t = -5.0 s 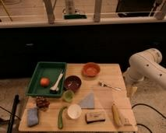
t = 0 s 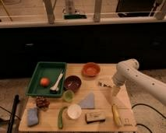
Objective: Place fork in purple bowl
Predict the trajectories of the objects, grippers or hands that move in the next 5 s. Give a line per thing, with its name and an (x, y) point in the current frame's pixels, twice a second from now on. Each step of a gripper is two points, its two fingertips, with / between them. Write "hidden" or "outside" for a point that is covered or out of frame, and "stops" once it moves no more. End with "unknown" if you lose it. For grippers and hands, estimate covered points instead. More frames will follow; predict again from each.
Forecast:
robot's right gripper: (114, 95)/(113, 81) (114, 96)/(112, 82) (113, 96)/(112, 82) (113, 96)/(112, 82) (114, 96)/(113, 83) (114, 96)/(113, 83) (114, 93)/(114, 87) (114, 91)/(114, 90) (113, 87)/(112, 86) (112, 89)/(111, 83) (112, 93)/(110, 79)

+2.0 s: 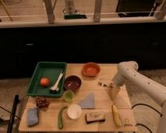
robot's right gripper: (114, 96)/(113, 83) (114, 96)/(113, 83) (114, 93)/(114, 87) (114, 91)/(114, 90) (113, 87)/(112, 86) (112, 89)/(111, 83) (112, 93)/(110, 79) (112, 94)/(110, 80) (111, 96)/(110, 83) (110, 96)/(110, 87) (110, 91)/(110, 89)

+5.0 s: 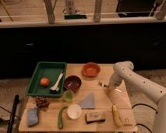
metal fork: (110, 87) (110, 90) (110, 89) (111, 85) (111, 80) (109, 78) (105, 77) (101, 77) (97, 76) (93, 75) (90, 74)
robot's right gripper: (110, 91)/(110, 89) (110, 91)/(110, 90) (110, 90)/(110, 89) (111, 84)/(111, 84) (112, 80)/(111, 79) (107, 79)/(107, 79) (105, 79)/(105, 78) (102, 78)/(101, 77) (98, 76)/(98, 75) (94, 75)/(93, 74) (88, 75)/(88, 74)

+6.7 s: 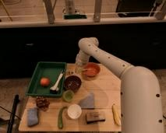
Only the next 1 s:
metal fork: (77, 71) (74, 74) (72, 77)
robot's right gripper: (76, 73)/(76, 72) (74, 75)/(73, 74) (74, 77)/(73, 76)

